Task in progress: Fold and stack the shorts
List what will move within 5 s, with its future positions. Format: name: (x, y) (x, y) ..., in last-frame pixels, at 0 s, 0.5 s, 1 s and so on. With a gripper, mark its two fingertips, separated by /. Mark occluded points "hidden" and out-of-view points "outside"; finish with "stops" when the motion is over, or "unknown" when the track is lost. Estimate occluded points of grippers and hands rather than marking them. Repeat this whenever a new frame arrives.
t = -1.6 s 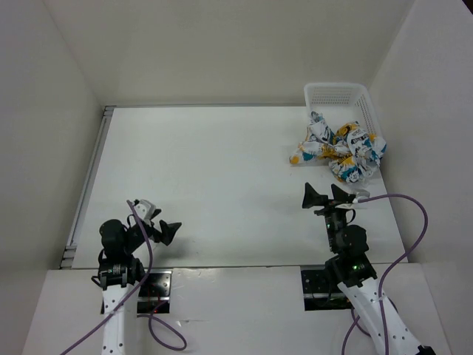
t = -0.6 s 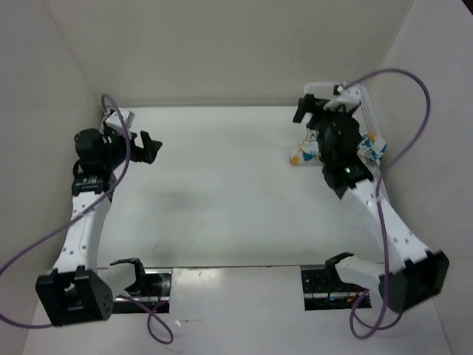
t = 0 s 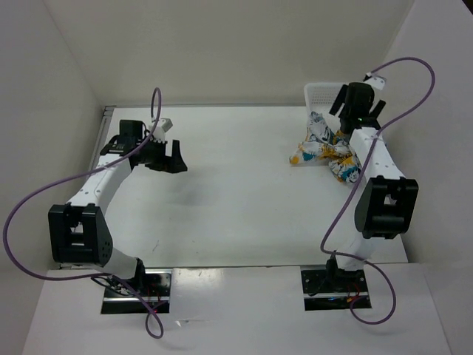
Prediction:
white, teal and yellow printed shorts: (341, 148) (341, 148) (339, 148) (320, 143) (254, 133) (231, 161) (232, 171) (232, 172) (231, 168) (216, 102) (214, 125)
robot's left gripper: (168, 164)/(186, 168) (169, 169)/(187, 173) (170, 171)/(187, 175) (169, 168)/(187, 172) (155, 146)/(175, 150) (148, 144)/(169, 148) (179, 165)/(197, 169) (190, 165)/(202, 168) (198, 154)/(198, 154) (131, 76)/(131, 76) (148, 166)/(148, 166)
robot's right gripper: (340, 108)/(363, 118) (349, 134)/(371, 145) (360, 145)/(360, 145) (324, 108)/(324, 108) (241, 88)/(241, 88) (255, 114)/(255, 114) (262, 158)/(262, 158) (263, 158)/(263, 158) (267, 154)/(267, 154) (270, 70)/(270, 70) (248, 178)/(257, 175)

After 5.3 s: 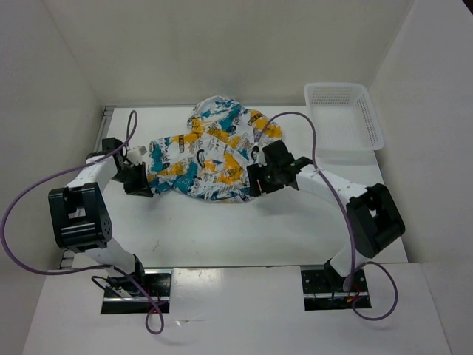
white, teal and yellow printed shorts: (215, 154) (215, 154) (220, 158) (220, 167) (220, 169) (220, 170) (220, 189) (220, 189) (219, 190) (218, 194) (217, 196)
robot's left gripper: (152, 195)/(152, 195) (150, 194)/(150, 194) (147, 190)/(147, 190) (152, 217)/(163, 214) (156, 157)/(175, 159) (160, 170)/(160, 170) (148, 189)/(165, 190) (170, 144)/(187, 145) (191, 148)/(197, 149) (171, 160)/(177, 160) (171, 123)/(189, 126)
robot's right gripper: (250, 193)/(264, 189) (246, 188)/(259, 188) (270, 186)/(270, 186) (278, 188)/(291, 190) (257, 155)/(257, 155) (260, 174)/(260, 174) (262, 186)/(263, 186) (272, 136)/(287, 138) (271, 156)/(284, 157) (268, 163)/(277, 163) (268, 152)/(283, 152)

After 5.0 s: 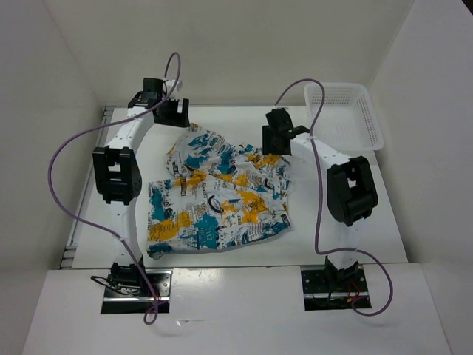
white, teal and yellow printed shorts: (217, 196) (217, 196) (217, 196) (216, 176) (218, 180) (223, 199) (222, 205) (222, 206) (222, 206) (219, 185) (215, 151)
robot's left gripper: (171, 123)/(189, 125) (183, 127)/(200, 130) (195, 131)/(195, 131) (181, 102)/(181, 102) (160, 111)/(160, 111) (159, 174)/(159, 174) (161, 201)/(161, 201) (161, 205)/(161, 205) (166, 208)/(166, 208) (162, 157)/(162, 157) (144, 110)/(144, 110)
robot's right gripper: (268, 152)/(283, 152) (276, 162)/(290, 162) (278, 165)/(286, 165) (285, 151)/(285, 151) (277, 153)/(277, 153) (278, 175)/(278, 175) (265, 185)/(283, 181) (268, 188)/(284, 192) (272, 187)/(277, 189) (258, 144)/(258, 144) (277, 124)/(277, 124)

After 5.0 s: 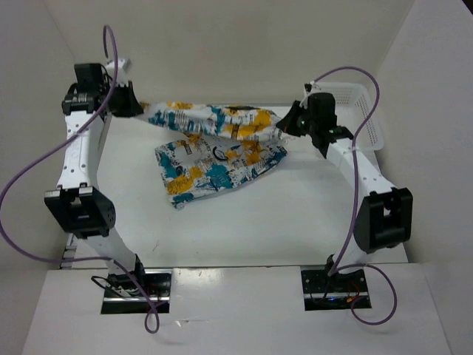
white, teal and yellow printed shorts: (214, 149) (218, 170) (215, 170) (215, 170) (215, 170) (216, 154) (216, 156) (204, 137) (183, 115) (171, 108) (182, 122)
robot's left gripper: (144, 110)/(144, 110) (172, 201)/(175, 200) (152, 184)/(164, 182) (164, 196)/(167, 194) (168, 191)/(168, 191) (162, 111)/(162, 111) (172, 170)/(172, 170) (115, 77)/(115, 77) (75, 35)/(75, 35) outside (76, 15)/(76, 15)
robot's right gripper: (277, 124)/(277, 124) (271, 167)/(281, 169) (270, 163)/(282, 165) (268, 168)/(280, 171) (271, 159)/(271, 159) (265, 82)/(265, 82) (275, 140)/(275, 140) (279, 98)/(279, 98) (280, 52)/(280, 52) (256, 54)/(256, 54) (249, 55)/(249, 55)

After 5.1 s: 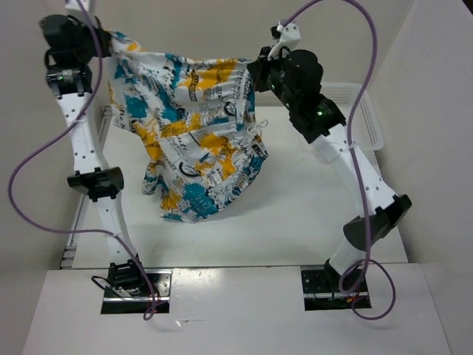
white, teal and yellow printed shorts: (188, 127) (216, 140) (217, 149) (220, 163) (225, 167) (227, 178) (225, 179) (223, 179) (223, 177) (222, 163) (221, 168)
robot's left gripper: (110, 33)/(110, 33) (160, 69)/(160, 69) (169, 98)/(169, 98) (187, 163)/(187, 163) (172, 169)/(172, 169) (175, 223)/(178, 223) (172, 198)/(182, 197) (156, 172)/(170, 172) (168, 175)/(168, 175) (168, 143)/(172, 144) (164, 165)/(177, 165)
robot's right gripper: (249, 64)/(249, 64) (273, 95)/(273, 95) (285, 116)/(285, 116) (289, 136)/(289, 136) (298, 133)/(298, 133) (291, 159)/(304, 166) (279, 155)/(294, 166) (274, 164)/(285, 174) (279, 171)/(279, 171) (284, 169)/(284, 169) (282, 177)/(282, 177)

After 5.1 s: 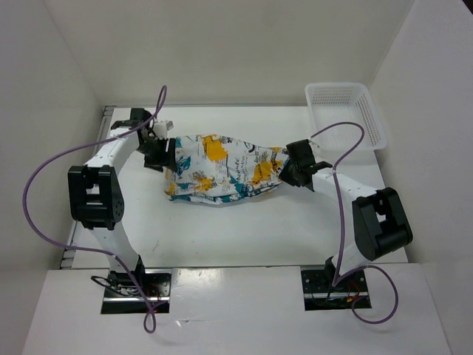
white, teal and yellow printed shorts: (221, 169) (223, 171) (225, 176) (226, 182) (221, 182) (213, 179) (204, 184) (202, 185) (202, 185) stops
robot's left gripper: (164, 171)/(177, 171) (170, 198)/(176, 199) (169, 198)/(169, 198) (164, 213)/(173, 212) (169, 182)/(181, 183) (182, 179)/(182, 179) (185, 176)/(188, 176) (153, 165)/(165, 163) (158, 168)/(170, 166) (175, 188)/(175, 188) (164, 184)/(169, 182)
robot's right gripper: (282, 177)/(282, 177) (283, 180)/(283, 180) (286, 188)/(286, 188) (288, 188)/(288, 188) (293, 177)/(293, 177) (226, 153)/(226, 153) (181, 188)/(181, 187) (170, 188)/(178, 175) (217, 195)/(230, 187) (229, 213)/(240, 207) (234, 218)/(243, 213)

